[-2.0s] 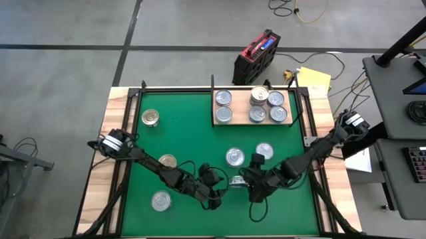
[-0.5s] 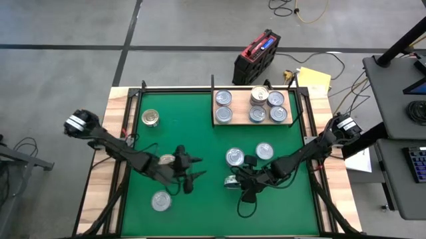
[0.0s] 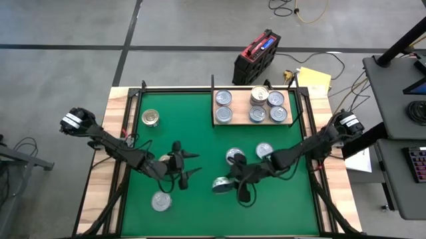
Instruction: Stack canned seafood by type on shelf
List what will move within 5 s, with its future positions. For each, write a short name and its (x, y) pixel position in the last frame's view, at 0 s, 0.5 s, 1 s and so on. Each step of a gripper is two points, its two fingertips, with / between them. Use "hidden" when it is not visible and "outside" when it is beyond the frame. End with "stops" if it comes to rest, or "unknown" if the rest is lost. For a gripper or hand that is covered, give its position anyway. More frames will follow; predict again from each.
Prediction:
silver can with teal label: (222, 185) (217, 169) (225, 156) (229, 148) (228, 148) (227, 147) (226, 147) (223, 145) (217, 145) (218, 149) (221, 146)
robot's left gripper: (200, 157)/(202, 167) (199, 151)/(201, 162) (201, 140)/(204, 149) (216, 145)/(216, 151) (219, 146)/(219, 151) (222, 150)/(220, 153) (226, 152)/(225, 154) (221, 148)/(221, 152) (213, 146)/(213, 152) (215, 150)/(216, 156) (215, 151)/(216, 157)
robot's right gripper: (225, 184)/(224, 179) (222, 165)/(221, 161) (234, 146)/(234, 146) (233, 144)/(233, 144) (233, 144)/(232, 144) (231, 144)/(231, 145) (231, 144)/(231, 145) (235, 143)/(233, 143) (242, 150)/(240, 139) (232, 155)/(231, 140) (223, 157)/(222, 146)

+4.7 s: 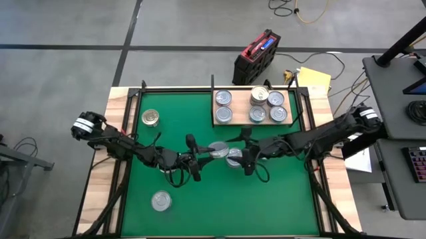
silver can with teal label: (218, 149) (222, 143) (226, 137) (228, 130) (228, 121) (227, 116) stops
robot's left gripper: (215, 150)/(216, 156) (215, 151)/(215, 157) (212, 144)/(214, 152) (200, 138)/(204, 147) (193, 135)/(197, 145) stops
robot's right gripper: (228, 157)/(226, 142) (222, 155)/(221, 147) (224, 150)/(224, 144) (232, 134)/(232, 129) (233, 122)/(233, 117) (229, 121)/(229, 116) (229, 119)/(228, 115) (229, 120)/(227, 115) (229, 120)/(227, 115) (227, 120)/(226, 113) (227, 118)/(226, 110)

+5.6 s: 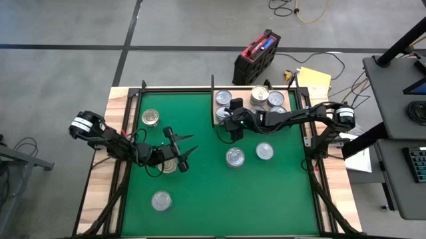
robot's left gripper: (194, 136)/(198, 145) (194, 136)/(198, 145) (194, 136)/(198, 145) (194, 136)/(198, 145) (194, 135)/(198, 144) (198, 142)/(200, 152) (210, 147)/(212, 156) (210, 149)/(212, 157) (211, 156)/(213, 165) (216, 154)/(217, 163) (223, 153)/(226, 161)
robot's right gripper: (224, 121)/(224, 111) (224, 121)/(225, 109) (224, 121)/(225, 108) (227, 128)/(229, 116) (233, 153)/(234, 143) (241, 172)/(241, 161) (253, 181)/(254, 172) (267, 177)/(268, 174) (266, 165)/(266, 165) (264, 159)/(264, 159) (259, 159)/(259, 158)

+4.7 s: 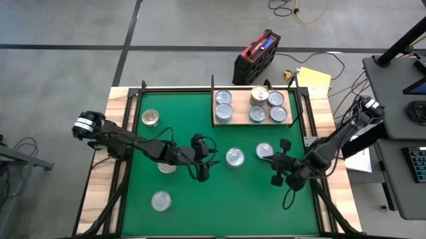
silver can with blue label: (161, 201) (161, 201) (161, 201) (161, 201) (161, 201) (161, 201) (161, 201) (161, 201) (162, 201) (167, 202) (176, 199)
robot's left gripper: (218, 152)/(220, 161) (223, 154)/(227, 162) (209, 167)/(212, 172) (187, 169)/(190, 173) (165, 192)/(167, 198) (158, 201)/(158, 201) (159, 200)/(159, 200) (159, 203)/(159, 203) (163, 206)/(163, 206) (168, 203)/(168, 203) (181, 202)/(181, 203)
robot's right gripper: (263, 158)/(263, 158) (257, 158)/(257, 158) (257, 157)/(257, 157) (256, 156)/(256, 156) (256, 153)/(256, 152) (255, 149)/(256, 149) (254, 155)/(254, 155) stops

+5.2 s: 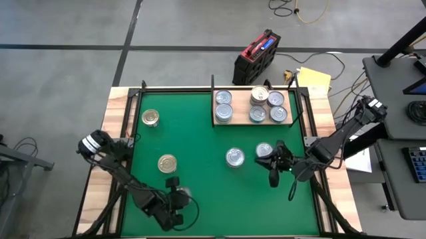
silver can with blue label: (182, 196) (185, 194) (188, 191) (189, 191) (187, 191) (186, 190) (186, 189) (186, 189) (186, 189) (186, 190) (195, 187)
robot's left gripper: (187, 198)/(187, 198) (206, 187)/(206, 187) (184, 198)/(184, 198) (183, 194)/(183, 194) (182, 195)/(182, 195) (181, 196)/(181, 196) (182, 197)/(182, 197) (182, 197)/(182, 197) (182, 197)/(182, 197) (182, 197)/(182, 197) (184, 201)/(184, 201)
robot's right gripper: (255, 160)/(255, 160) (243, 172)/(243, 172) (231, 179)/(231, 178) (213, 179)/(213, 178) (204, 182)/(204, 181) (196, 189)/(199, 182) (191, 193)/(197, 181) (189, 193)/(194, 181) (188, 193)/(193, 183) (188, 191)/(191, 184) (196, 187)/(198, 182)

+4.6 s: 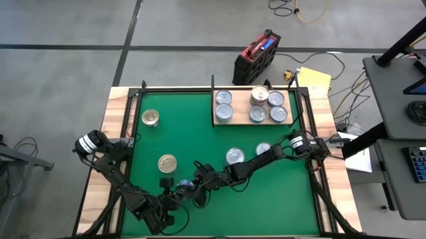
silver can with blue label: (186, 190) (197, 186) (222, 172) (245, 160) (250, 153) (251, 148) (252, 142) (247, 142) (245, 142) (244, 142) (242, 136)
robot's left gripper: (182, 197)/(182, 197) (184, 201)/(184, 201) (195, 210)/(195, 210) (215, 189)/(215, 189) (232, 147)/(232, 148) (236, 136)/(235, 144) (240, 135)/(238, 146) (242, 136)/(240, 147) (242, 138)/(240, 145) (241, 140)/(240, 146) (240, 132)/(239, 135)
robot's right gripper: (188, 190)/(190, 185) (200, 185)/(201, 180) (225, 171)/(227, 165) (248, 160)/(250, 155) (263, 151)/(265, 146) (260, 145)/(262, 140) (256, 143)/(258, 138) (251, 143)/(253, 138) (249, 144)/(251, 139) (248, 145)/(251, 138) (254, 150)/(257, 134)

